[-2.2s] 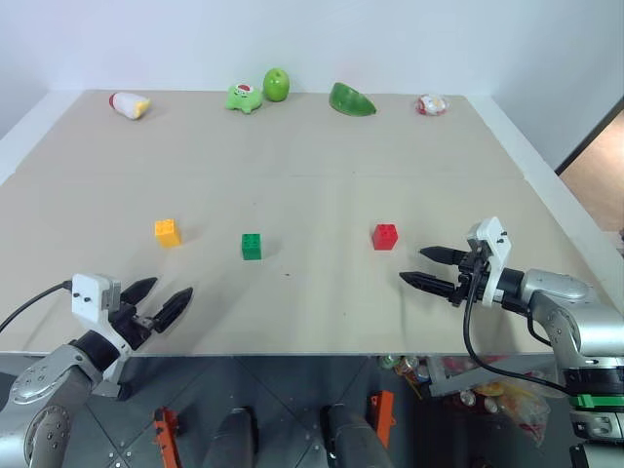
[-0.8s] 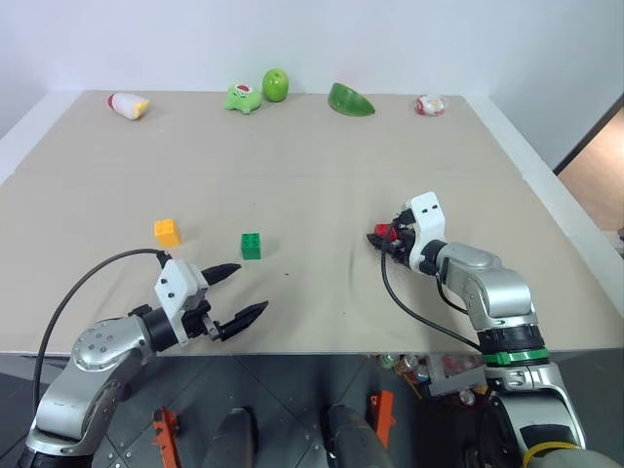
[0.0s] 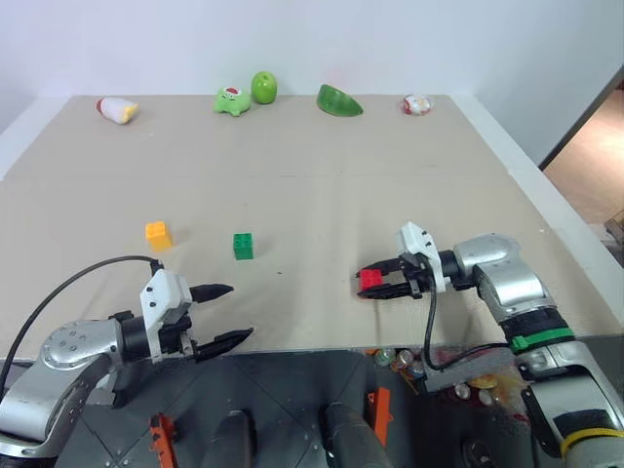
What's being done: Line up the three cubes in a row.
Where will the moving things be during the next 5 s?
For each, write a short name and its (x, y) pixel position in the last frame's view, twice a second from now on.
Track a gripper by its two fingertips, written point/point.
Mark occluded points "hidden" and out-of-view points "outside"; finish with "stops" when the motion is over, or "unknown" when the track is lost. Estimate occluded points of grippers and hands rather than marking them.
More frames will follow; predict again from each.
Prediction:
red cube: (371, 281) (361, 275) (363, 276) (364, 277) (364, 277) (364, 277) (364, 277) (363, 276) (363, 275) (363, 274) (357, 273)
green cube: (243, 247) (243, 247) (243, 247) (243, 247) (243, 247) (243, 247) (245, 247) (265, 253) (296, 263) (317, 272) (305, 275)
left gripper: (234, 289)/(253, 329) (213, 295)/(235, 335) (212, 281)/(235, 320) (202, 266)/(227, 296) (214, 247)/(238, 272) (232, 235)/(253, 261) (244, 239)/(258, 259) (266, 249)/(276, 264) (298, 258)/(306, 276) (319, 267)/(327, 286) (305, 265)/(314, 293)
right gripper: (355, 275)/(357, 293) (346, 268)/(349, 288) (343, 266)/(347, 294) (384, 228)/(387, 270) (361, 215)/(358, 259) (343, 218)/(336, 262) (342, 221)/(336, 265) (358, 226)/(350, 268) (382, 235)/(373, 275) (403, 239)/(393, 278) (403, 233)/(392, 271)

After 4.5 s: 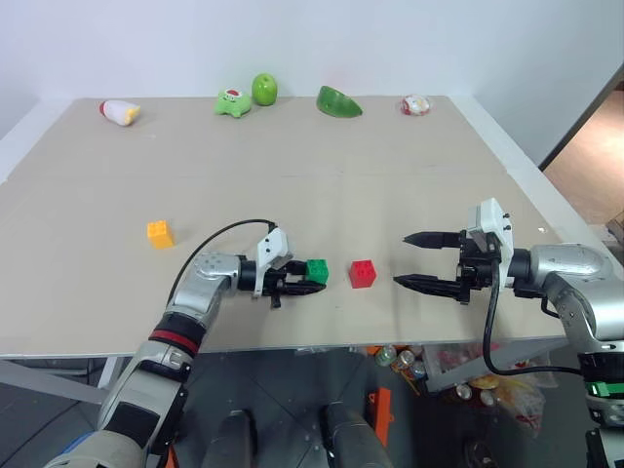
red cube: (363, 274) (357, 273) (346, 272) (349, 273) (350, 274) stops
green cube: (317, 272) (305, 275) (291, 278) (293, 278) stops
yellow cube: (160, 234) (153, 237) (142, 242) (145, 240) (145, 239) (143, 239) (148, 235) (181, 256) (236, 286) (252, 279) (251, 280)
left gripper: (319, 267)/(327, 286) (305, 265)/(314, 293) (275, 266)/(283, 300) (192, 270)/(215, 294) (136, 264)/(169, 276) (128, 245)/(160, 248) (141, 239)/(164, 240) (176, 258)/(189, 267) (232, 281)/(236, 301) (248, 272)/(251, 294) (238, 270)/(242, 299)
right gripper: (403, 239)/(393, 278) (403, 233)/(392, 271) (404, 228)/(393, 266) (329, 210)/(318, 251) (286, 199)/(274, 242) (289, 201)/(277, 243) (291, 205)/(279, 248) (306, 203)/(293, 246) (347, 221)/(337, 263) (376, 248)/(372, 291) (379, 244)/(373, 286)

